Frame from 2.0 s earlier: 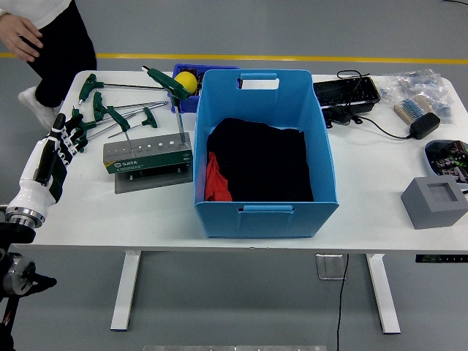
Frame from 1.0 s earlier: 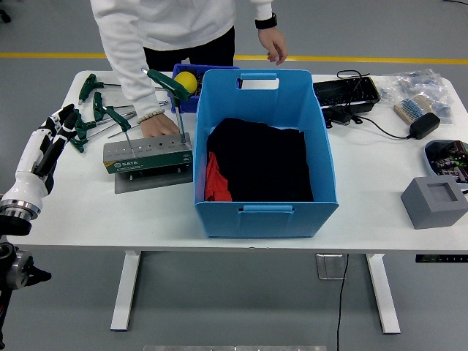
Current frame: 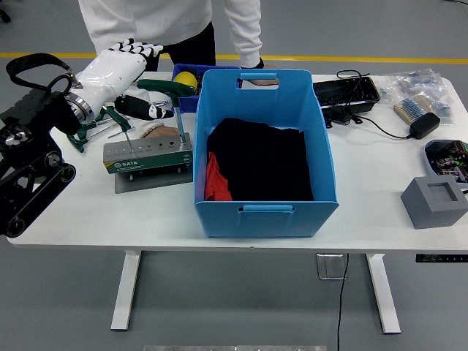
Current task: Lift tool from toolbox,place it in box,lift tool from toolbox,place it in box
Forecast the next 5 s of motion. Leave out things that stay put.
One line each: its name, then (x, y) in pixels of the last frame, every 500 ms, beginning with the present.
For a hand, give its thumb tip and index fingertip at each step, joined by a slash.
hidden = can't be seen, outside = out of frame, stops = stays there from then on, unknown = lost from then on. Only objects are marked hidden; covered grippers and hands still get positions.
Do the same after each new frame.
large green T-handle hex key: (173, 108) (173, 108) (173, 108) (173, 108) (173, 108) (173, 109) (174, 109) (174, 109) (176, 109) (176, 105) (171, 99)
left robot hand: (172, 114)/(161, 48) (189, 111)/(180, 58) (189, 111)/(178, 74) (190, 114)/(176, 80) (183, 114)/(167, 81) (183, 114)/(165, 84) (187, 114)/(167, 85) (192, 111)/(169, 85) (195, 108)/(172, 83) (193, 102)/(170, 77) (184, 87)/(164, 65)

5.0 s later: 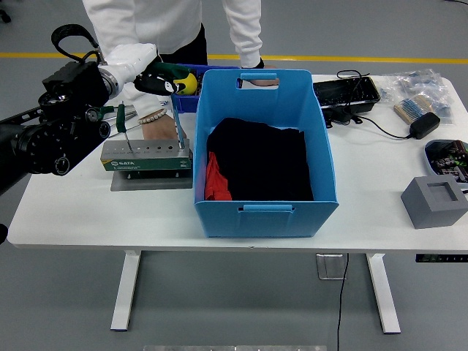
large green T-handle hex key: (171, 99) (166, 88) (165, 49) (206, 35) (288, 101) (287, 135) (277, 144) (277, 160) (289, 186) (294, 186) (294, 186)
left robot hand: (184, 87)/(164, 65) (178, 69)/(158, 47) (180, 31)/(155, 7) (218, 15)/(195, 9) (307, 87)/(290, 56) (305, 129)/(293, 95) (292, 141)/(282, 107) (293, 137)/(278, 110) (286, 118)/(275, 94) (254, 101)/(240, 76) (166, 90)/(146, 59)
human hand on the left: (180, 140)/(170, 148) (180, 139)/(170, 148) (181, 133)/(176, 140) (150, 138)/(139, 143) (149, 138)/(138, 144) outside outside outside outside (150, 138)/(139, 146) (150, 138)/(139, 146)

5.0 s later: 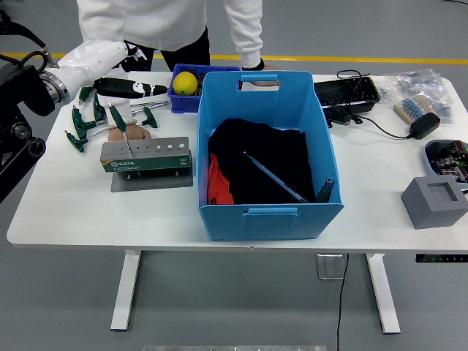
small green T-handle hex key: (122, 130) (122, 130) (122, 132) (122, 135) (121, 139) (118, 141) (117, 140) (117, 143) (116, 143) (113, 144) (109, 148)
grey and green metal tool rack: (148, 164) (148, 164) (148, 164) (148, 164) (148, 164) (148, 164) (148, 164) (147, 165) (146, 165) (144, 164) (137, 168)
left robot hand: (166, 90)/(146, 59) (156, 110)/(141, 82) (153, 148)/(145, 119) (156, 160)/(147, 134) (149, 167)/(137, 145) (144, 169)/(130, 148) (140, 167)/(126, 146) (141, 169)/(124, 148) (140, 168)/(121, 148) (133, 167)/(117, 147) (128, 165)/(116, 146)
human hand on the left: (150, 138)/(139, 146) (150, 138)/(139, 146) (150, 138)/(139, 146) (150, 138)/(139, 146) (150, 138)/(139, 146) (150, 138)/(139, 146) (150, 139)/(139, 146) (150, 140)/(139, 146) (148, 140)/(137, 146) (143, 137)/(133, 144) (126, 114)/(115, 124)

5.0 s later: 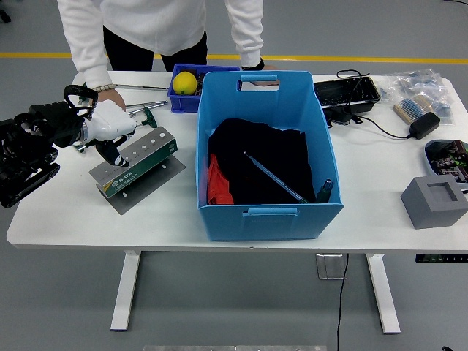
small green T-handle hex key: (109, 148) (109, 148) (111, 147) (112, 143) (111, 135) (110, 116) (122, 88) (134, 23) (175, 17) (199, 59) (226, 113)
left robot hand: (128, 165)/(116, 146) (129, 163)/(117, 145) (131, 159)/(118, 142) (132, 153)/(117, 135) (134, 141)/(116, 121) (137, 120)/(119, 97) (151, 92)/(129, 67) (146, 36)/(117, 8) outside (221, 48)/(186, 48) (246, 99)/(216, 93)
human hand on the left: (126, 114)/(115, 124) (100, 82)/(86, 92) (106, 77)/(95, 90) (138, 128)/(145, 121) (142, 133)/(152, 120) (143, 133)/(155, 118) (160, 141)/(175, 135) (128, 104)/(141, 107) (73, 53)/(83, 62) outside outside
human hand on the right: (253, 83)/(276, 84) (254, 83)/(277, 83) (254, 83)/(277, 83) (254, 83)/(277, 83) (254, 83)/(277, 83) (254, 83)/(277, 83) (254, 83)/(277, 83) (255, 83)/(277, 83) (244, 71)/(263, 72) (213, 41)/(225, 46) (137, 30)/(150, 34)

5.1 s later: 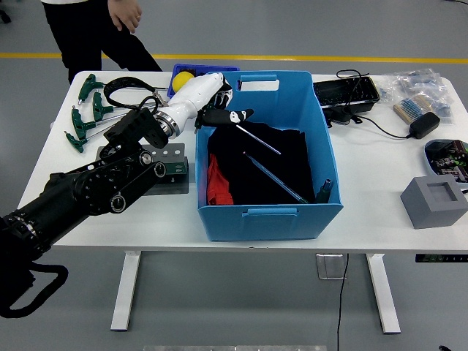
small green T-handle hex key: (232, 124) (226, 132) (211, 160) (225, 191) (238, 203) stops
left robot hand: (252, 111)/(223, 105) (244, 123)/(217, 113) (259, 117)/(245, 102) (260, 99)/(248, 83) (216, 62)/(208, 59) (129, 39)/(132, 50) (71, 58)/(82, 63) (44, 79)/(56, 82) (29, 90)/(45, 92) (33, 111)/(46, 116) (53, 132)/(66, 141)
right robot hand: (442, 350)/(440, 347) (441, 350)/(439, 336) (442, 350)/(441, 333) (445, 350)/(443, 337) (446, 350)/(444, 343) outside outside outside outside outside outside

